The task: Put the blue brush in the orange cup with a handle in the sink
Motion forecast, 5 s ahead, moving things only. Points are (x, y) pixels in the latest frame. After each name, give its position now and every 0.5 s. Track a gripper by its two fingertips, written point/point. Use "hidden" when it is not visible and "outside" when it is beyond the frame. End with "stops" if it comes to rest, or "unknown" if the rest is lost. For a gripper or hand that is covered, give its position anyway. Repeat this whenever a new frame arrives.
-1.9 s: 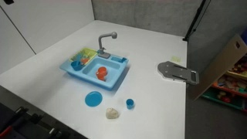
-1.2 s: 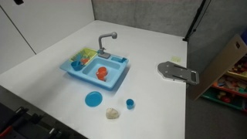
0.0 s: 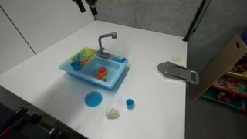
gripper: (96, 15)/(85, 13) (114, 32)/(104, 29) (125, 50)/(117, 45) (129, 63)/(122, 57) (128, 66)/(122, 59) (128, 68)/(123, 61) (130, 64)/(126, 57) (130, 65)/(128, 56) (128, 66)/(127, 57) (127, 61)/(126, 53) (127, 62)/(126, 53)

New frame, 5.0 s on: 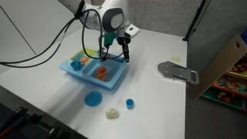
blue brush: (121, 60) (121, 60) (121, 60) (122, 58) (122, 54) (121, 51) (113, 55) (106, 58) (101, 60) (100, 62) (100, 64)
gripper: (127, 62)/(126, 53) (126, 63)/(125, 56) (126, 60)/(126, 58) (126, 55)/(126, 55) (127, 48)/(127, 47) (125, 45)/(125, 44) (118, 49)/(118, 48) (109, 52)/(109, 52) (104, 53)/(103, 53) (103, 55)/(103, 54) (102, 59)/(102, 58)

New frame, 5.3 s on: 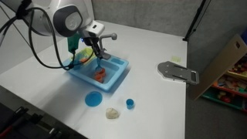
gripper: (101, 59)/(101, 58) (102, 59)/(102, 58) (103, 57)/(103, 57) (104, 58)/(103, 58) (103, 60)/(103, 59) (104, 62)/(102, 55) (104, 59)/(99, 51) (100, 54)/(93, 47) (92, 42)/(81, 37) (75, 20)/(63, 18) outside

